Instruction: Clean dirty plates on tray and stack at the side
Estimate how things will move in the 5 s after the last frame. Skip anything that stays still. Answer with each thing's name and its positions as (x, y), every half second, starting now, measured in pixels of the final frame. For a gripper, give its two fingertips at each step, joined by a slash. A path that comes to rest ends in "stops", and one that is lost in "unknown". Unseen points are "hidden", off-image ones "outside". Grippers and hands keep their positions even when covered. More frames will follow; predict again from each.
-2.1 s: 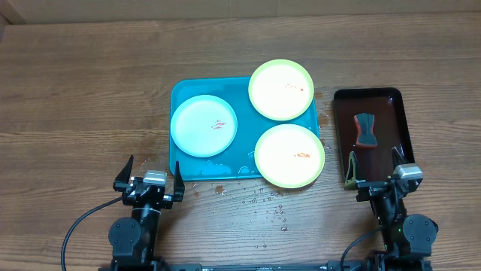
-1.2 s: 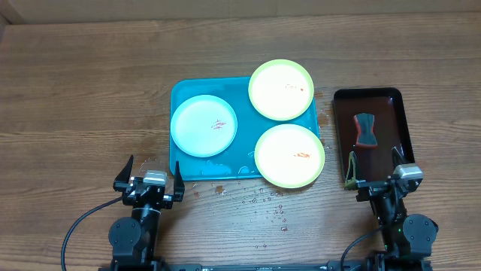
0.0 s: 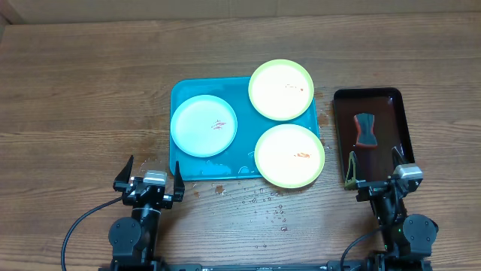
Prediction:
light blue plate: (204, 126) (204, 126) (204, 126) (204, 126) (204, 126) (204, 126) (206, 125) (210, 124) (213, 123) stops
robot's left gripper: (134, 157)/(175, 162) (136, 157)/(177, 161) (133, 131)/(177, 140) (138, 103)/(180, 110) (163, 121)/(187, 121) (166, 135)/(181, 132) (179, 138)/(188, 137) (173, 124)/(185, 123) (183, 126)/(184, 126) stops
robot's right gripper: (351, 153)/(391, 149) (352, 152)/(392, 149) (364, 151)/(408, 148) (365, 135)/(407, 140) (349, 130)/(384, 139) (349, 133)/(380, 141) (349, 133)/(380, 141) (350, 134)/(379, 142) (351, 134)/(378, 141) (365, 127)/(382, 133) (354, 124)/(373, 129)

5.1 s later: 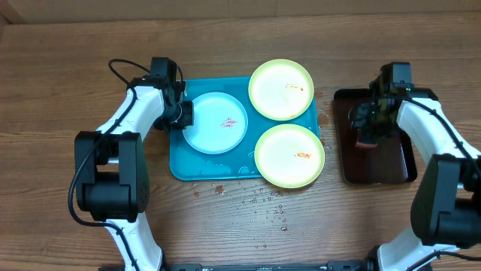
light blue plate: (215, 123) (216, 123) (216, 122) (216, 121) (219, 122) (220, 122) (221, 123) (224, 122) (224, 121) (222, 123) (217, 121)
red and dark green sponge: (365, 130) (365, 130) (364, 132) (333, 81) (236, 108) (230, 117) (228, 127) (233, 125) (238, 108) (239, 108) (251, 103)
robot's left gripper: (185, 125)/(185, 125) (186, 122)/(186, 122) (186, 121)/(186, 121) (187, 120)/(188, 120) (191, 120)/(191, 120) (192, 121)/(192, 121) (192, 121)/(192, 121) (195, 121)/(195, 121) (195, 121)/(195, 121) (195, 121)/(195, 121) (185, 117)/(185, 117)
robot's right gripper: (354, 126)/(371, 130) (359, 131)/(370, 133) (364, 133)/(364, 133) (326, 81)/(326, 81) (238, 109)/(238, 109) (240, 120)/(240, 120) (222, 132)/(222, 132) (241, 126)/(241, 126) (228, 108)/(228, 108) (225, 137)/(225, 137) (241, 101)/(241, 101)

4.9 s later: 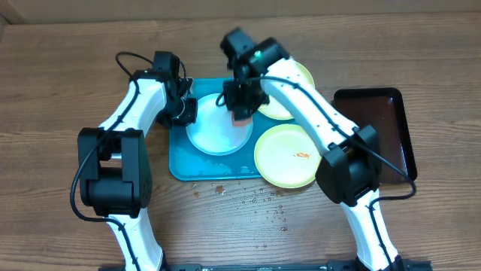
light blue plate: (219, 124) (206, 106) (197, 91) (189, 81) (179, 87) (152, 105) (125, 123) (129, 127) stops
red and dark green sponge: (240, 108) (294, 82) (322, 70) stops
robot's left gripper: (188, 122)/(188, 122) (164, 98)/(164, 98) (174, 82)/(174, 82) (171, 77)/(171, 77) (174, 86)/(174, 86) (104, 117)/(104, 117) (98, 141)/(98, 140) (98, 144)/(107, 138) (170, 77)/(183, 75) (242, 89)/(257, 89) (249, 102)/(257, 101)
robot's right gripper: (239, 110)/(239, 110) (287, 74)/(287, 74) (324, 67)/(324, 67) stops

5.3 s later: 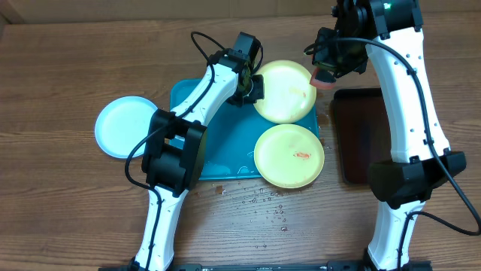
yellow plate: (284, 92) (271, 88) (225, 108) (226, 114) (229, 114) (229, 113) (230, 112) (231, 111) stops
red and dark green sponge: (324, 72) (324, 72) (299, 79) (264, 95) (255, 96) (245, 104) (234, 111) (241, 108) (236, 116) (226, 114) (239, 105)
robot's left gripper: (253, 98)/(254, 97) (239, 89)/(239, 89) (194, 111)/(194, 111) (196, 122)/(199, 121) (200, 118)/(200, 118) (201, 116)/(201, 116) (201, 116)/(201, 116) (202, 115)/(202, 115) (203, 114)/(203, 114) stops
robot's right gripper: (324, 69)/(325, 69) (324, 69)/(325, 69) (294, 77)/(294, 77) (266, 95)/(266, 95) (255, 100)/(255, 100) (248, 116)/(248, 116) (232, 114)/(232, 114) (256, 105)/(256, 105) (248, 115)/(248, 115) (217, 116)/(217, 116) (236, 102)/(236, 102)

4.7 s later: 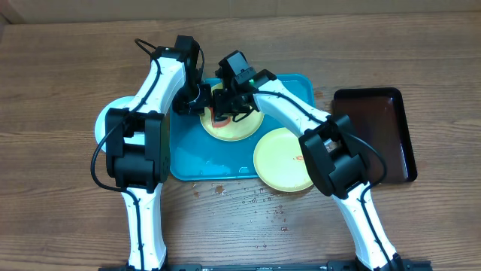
yellow plate: (232, 111) (234, 108) (224, 100) (215, 91) (205, 83) (199, 72) (193, 61) (193, 60) (205, 81) (164, 89) (130, 106)
red and dark green sponge: (220, 111) (252, 100) (269, 87) (287, 74) (304, 60) stops
robot's left gripper: (203, 114)/(203, 114) (205, 113)/(205, 113) (205, 112)/(206, 112) (198, 101)/(198, 101) (172, 79)/(173, 79) (180, 70)/(180, 70) (176, 56)/(176, 56) (176, 54)/(176, 54) (182, 73)/(182, 73) (129, 92)/(129, 92) (89, 131)/(89, 131)
robot's right gripper: (220, 111)/(220, 111) (259, 100)/(259, 100) (261, 99)/(261, 99) (274, 65)/(274, 65) (306, 60)/(306, 60) stops

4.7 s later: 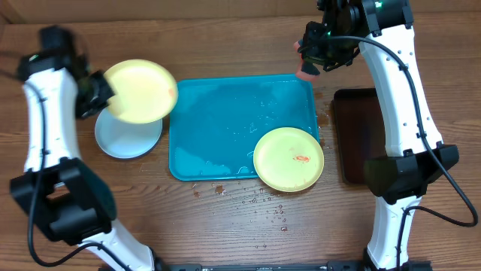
yellow plate: (140, 91) (123, 115) (125, 120) (127, 124) stops
yellow plate: (289, 160) (289, 160) (289, 160) (289, 160) (289, 160) (284, 161) (263, 139) (251, 123) stops
red and dark green sponge: (306, 62) (305, 61) (305, 61) (305, 62) (305, 62) (306, 63) (306, 64) (299, 68) (287, 77) (274, 98) (272, 115)
robot's left gripper: (105, 108)/(105, 108) (99, 136)/(99, 136) (105, 139)/(109, 135) (192, 114)/(203, 111) (249, 139)/(263, 143) (250, 155)/(255, 157) (237, 129)/(237, 129) (215, 119)/(225, 121) (218, 130)/(221, 130) stops
robot's right gripper: (308, 61)/(308, 61) (308, 60)/(308, 60) (308, 60)/(308, 60) (308, 60)/(308, 60) (308, 61)/(308, 61) (308, 62)/(308, 62) (308, 63)/(308, 63) (298, 70)/(298, 70) (286, 75)/(286, 75) (277, 101)/(277, 101) (275, 122)/(275, 122)

